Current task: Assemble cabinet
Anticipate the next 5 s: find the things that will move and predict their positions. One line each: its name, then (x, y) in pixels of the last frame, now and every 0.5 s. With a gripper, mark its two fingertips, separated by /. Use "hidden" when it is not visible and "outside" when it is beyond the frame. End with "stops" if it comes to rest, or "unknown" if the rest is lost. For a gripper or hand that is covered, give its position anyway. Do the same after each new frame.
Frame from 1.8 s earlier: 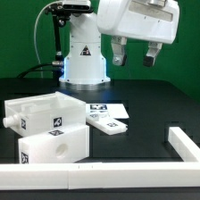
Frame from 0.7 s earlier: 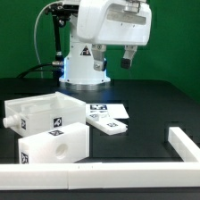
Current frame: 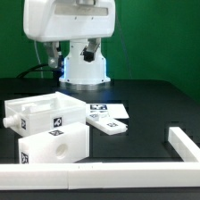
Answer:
gripper: (58, 66)/(86, 61) (43, 71)/(62, 64) (34, 79)/(49, 70) (25, 86)/(28, 77) (18, 89)/(18, 80) (17, 90)/(16, 82) (17, 93)/(14, 84) (33, 99)/(24, 90) (32, 98)/(25, 88) (43, 96)/(40, 79) (39, 92)/(30, 82)

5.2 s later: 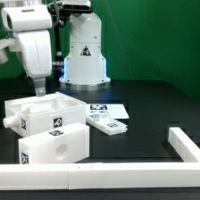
gripper: (39, 95)/(32, 85) (29, 97)/(14, 89) (34, 98)/(22, 90) (27, 102)/(15, 94) (25, 104)/(14, 96) (14, 102)/(16, 90) (13, 102)/(21, 87) (13, 103)/(34, 83) (3, 102)/(30, 85) (3, 101)/(34, 85) (1, 109)/(37, 100)

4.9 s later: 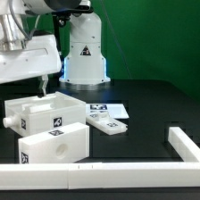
white cabinet body: (45, 114) (46, 114) (47, 114) (47, 113) (47, 112) (48, 114) (49, 114) (50, 114) stops
white cabinet door with handle: (37, 109) (37, 109) (39, 109) (35, 109) (35, 108) (36, 109) (39, 110) (41, 110) stops
gripper: (1, 107)/(37, 99) (1, 111)/(36, 102) (5, 117)/(39, 107) (14, 115)/(31, 110) (14, 114)/(31, 109) (16, 110)/(32, 105) (12, 119)/(28, 114) (4, 116)/(39, 106) (14, 116)/(49, 106) (19, 117)/(55, 107) (15, 111)/(51, 103)

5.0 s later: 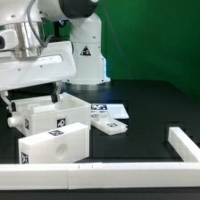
white cabinet door with handle: (41, 110) (41, 110) (40, 110) (40, 110) (50, 94) (88, 85) (104, 84) (124, 92) (140, 105) (145, 118) (146, 123)
gripper: (15, 111)/(51, 103) (15, 113)/(50, 105) (27, 110)/(39, 108) (27, 110)/(39, 108) (31, 90)/(43, 88) (83, 81)/(96, 79) (94, 81)/(106, 79) (121, 92)/(133, 90) (138, 103)/(149, 101) (133, 117)/(144, 115) (146, 118)/(157, 116)

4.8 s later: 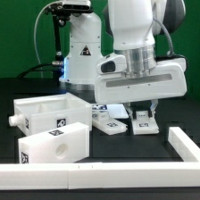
white cabinet body: (52, 115) (52, 115) (52, 115) (52, 115) (52, 115) (52, 115) (52, 115) (52, 115) (53, 115) (48, 100) (77, 83)
white cabinet door with handle: (145, 123) (149, 123) (152, 123) stops
gripper: (137, 118)/(149, 117) (147, 118)/(158, 116) (121, 93)/(156, 88) (110, 87)/(147, 81) (77, 89)/(113, 84) (69, 97)/(104, 91) (64, 112)/(96, 106) (67, 115)/(88, 111) (76, 113)/(79, 112) (68, 103)/(72, 103) (106, 85)/(110, 85)

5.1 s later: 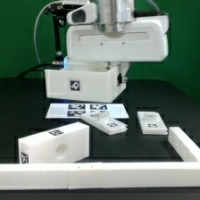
white cabinet body: (87, 80) (86, 83) (95, 92) (114, 99) (130, 104) (133, 109) (142, 126) (144, 130) (150, 140) (153, 139) (152, 140)
gripper: (116, 83)/(120, 83) (115, 85)/(120, 85) (120, 93)/(123, 93) (122, 94)/(125, 95) (145, 105)/(147, 106) (146, 111)/(148, 112) (150, 133)/(151, 135) (152, 143)/(153, 145) (160, 155)/(161, 158) (162, 159)/(163, 162) (160, 156)/(163, 162)

